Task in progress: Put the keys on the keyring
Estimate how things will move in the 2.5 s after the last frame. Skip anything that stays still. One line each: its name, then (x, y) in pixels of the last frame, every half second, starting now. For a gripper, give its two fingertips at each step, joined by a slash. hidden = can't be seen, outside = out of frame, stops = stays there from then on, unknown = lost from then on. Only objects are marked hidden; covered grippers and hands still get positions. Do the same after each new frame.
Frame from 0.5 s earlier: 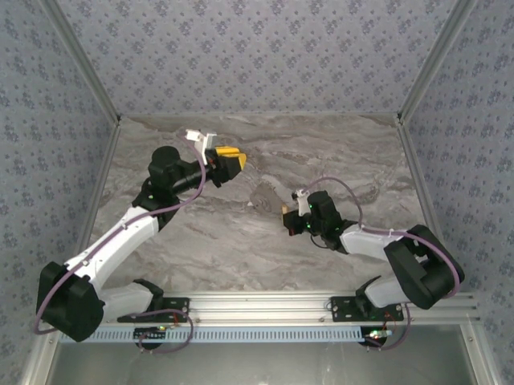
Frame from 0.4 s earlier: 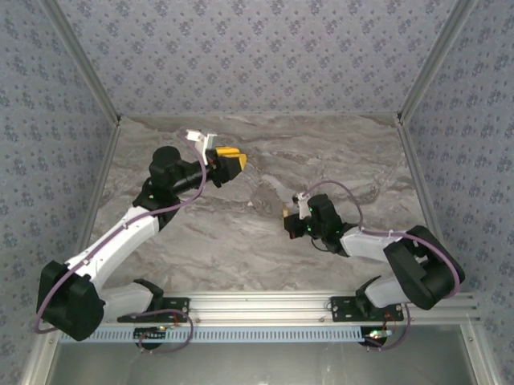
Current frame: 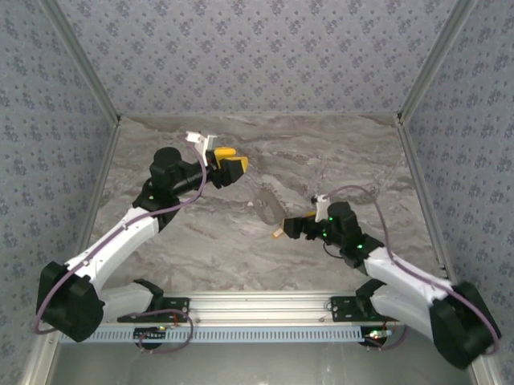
robot's left gripper: (235, 152)/(246, 159) (192, 154)/(219, 163) (138, 187)/(168, 183) (148, 191)/(175, 189) (149, 183)/(175, 182) (148, 182)/(174, 181)
robot's right gripper: (284, 220)/(305, 216) (330, 174)/(358, 180) (350, 181)/(378, 190) (347, 188)/(374, 192) (346, 179)/(373, 182) (343, 182)/(370, 185)

